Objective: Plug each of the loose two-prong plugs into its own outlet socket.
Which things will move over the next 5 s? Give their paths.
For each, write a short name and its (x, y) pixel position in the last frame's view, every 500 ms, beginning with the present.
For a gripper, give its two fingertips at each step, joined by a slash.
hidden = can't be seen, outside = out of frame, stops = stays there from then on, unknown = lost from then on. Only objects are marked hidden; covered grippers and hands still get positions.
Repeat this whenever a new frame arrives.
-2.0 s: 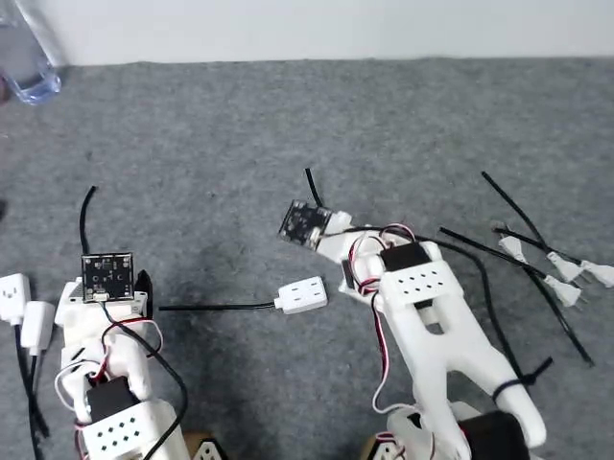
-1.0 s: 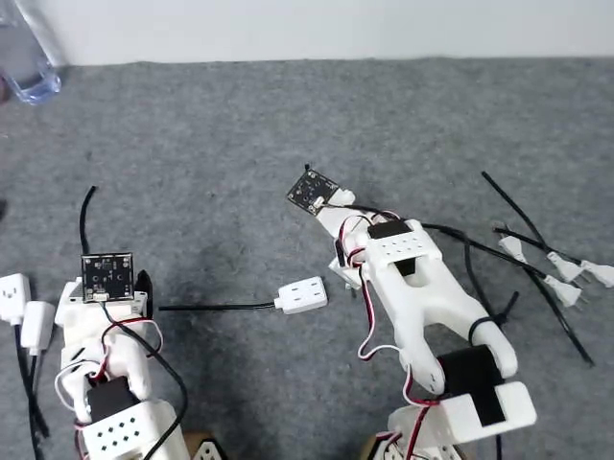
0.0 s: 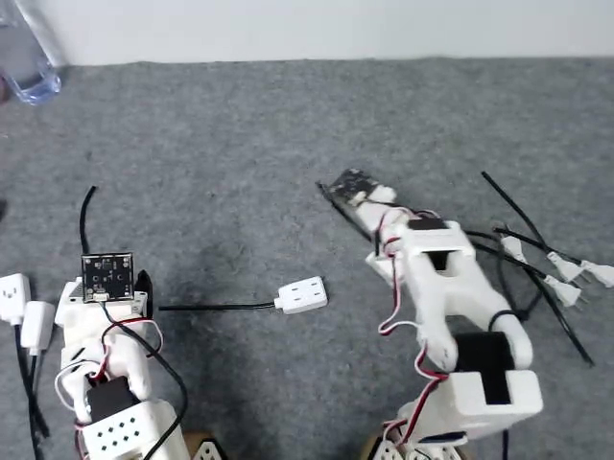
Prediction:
white two-prong plug with black cord: (372, 243) (439, 235) (447, 247) (447, 260) (444, 268) stops
right gripper: (384, 263)/(392, 258) (431, 252)/(440, 254) (435, 262)/(444, 266) (431, 273)/(441, 278) (426, 282)/(448, 285) (429, 273)/(451, 275) (447, 281)/(468, 277) (449, 299)/(457, 283) (443, 312)/(438, 290) (442, 305)/(433, 285) (453, 300)/(439, 283)

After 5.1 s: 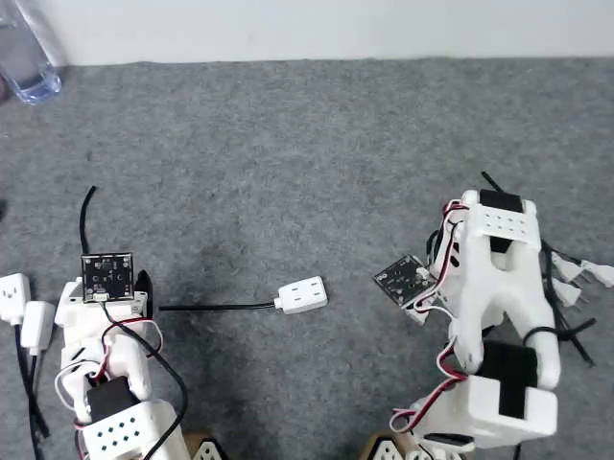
white two-prong plug with black cord: (444, 268) (444, 268) (444, 268) hidden hidden hidden (442, 267) (442, 265) (442, 253) (441, 247) (438, 249)
right gripper: (456, 299)/(440, 284) (444, 299)/(426, 285) (443, 304)/(405, 293) (448, 312)/(418, 307) (449, 318)/(430, 316) (448, 320)/(430, 319) (430, 323)/(417, 322) (418, 321)/(408, 320) (417, 305)/(404, 301) (419, 284)/(405, 276) (423, 263)/(410, 253)

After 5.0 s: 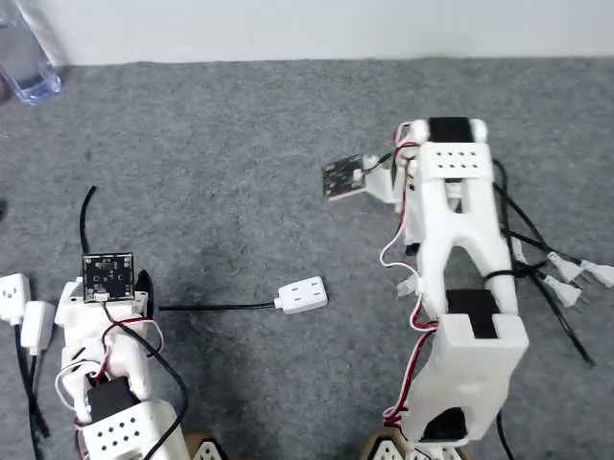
right gripper: (423, 263)/(410, 253) (434, 251)/(417, 248) (446, 240)/(427, 241) (460, 231)/(439, 229) (474, 253)/(453, 257) (476, 276)/(454, 285) (449, 293)/(428, 306) (423, 292)/(401, 306) (425, 280)/(405, 294) (424, 269)/(405, 283) (435, 270)/(415, 284)

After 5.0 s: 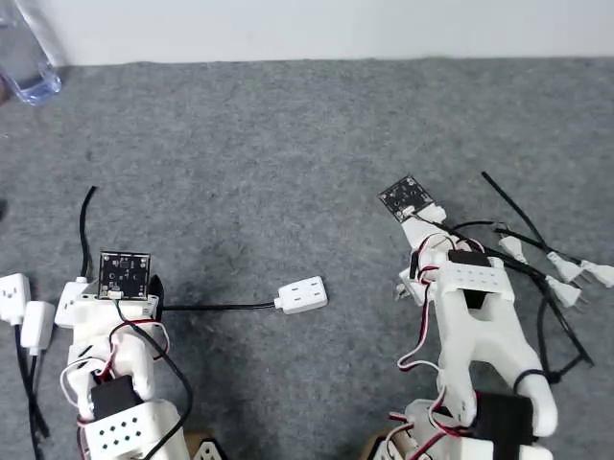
right gripper: (435, 270)/(415, 284) (433, 270)/(415, 284) (426, 272)/(407, 285) (429, 275)/(413, 287) (432, 279)/(418, 288) (440, 283)/(423, 295) (459, 287)/(442, 300) (438, 283)/(423, 295) (421, 280)/(408, 289) (421, 281)/(408, 281) (421, 282)/(408, 274)

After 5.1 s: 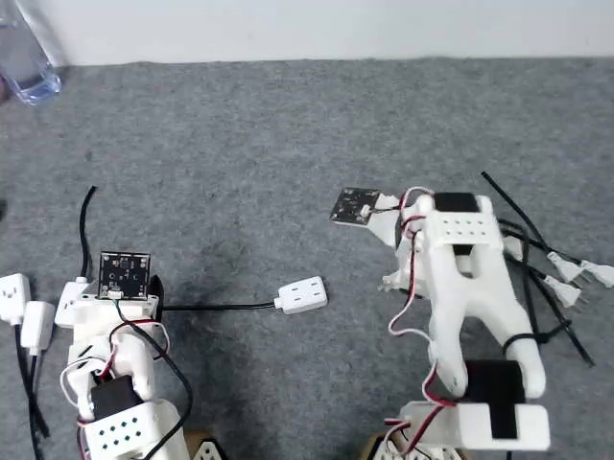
white two-prong plug with black cord: (434, 255) (434, 255) (434, 255) (435, 256) (438, 258) (442, 262) (446, 265) (450, 269) (456, 274) (462, 279) (462, 279)
right gripper: (421, 283)/(408, 272) (424, 285)/(408, 275) (419, 292)/(400, 286) (417, 297)/(396, 287) (422, 300)/(398, 278) (423, 308)/(398, 288) (428, 315)/(402, 295) (446, 315)/(415, 298) (449, 317)/(425, 308) (447, 318)/(436, 317) (439, 313)/(426, 311)

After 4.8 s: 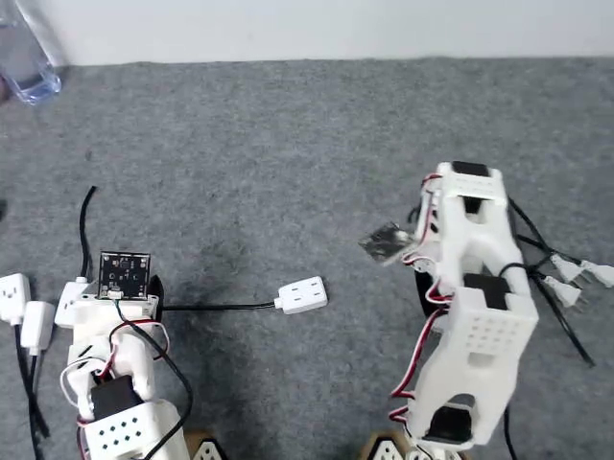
white two-prong plug with black cord: (462, 279) (462, 279) (462, 279) (462, 279) (465, 278) (466, 277) (454, 274) (441, 268) (434, 263) (428, 257) (421, 251)
left gripper: (150, 277)/(155, 275) (169, 283)/(175, 281) stops
right gripper: (441, 317)/(430, 316) (435, 308)/(419, 303) (445, 318)/(434, 308) (456, 329)/(449, 312) (461, 318)/(451, 304) (460, 309)/(449, 300) (442, 305)/(433, 297) (421, 299)/(413, 291) (411, 291)/(403, 282) (400, 282)/(393, 273) (390, 273)/(384, 264)

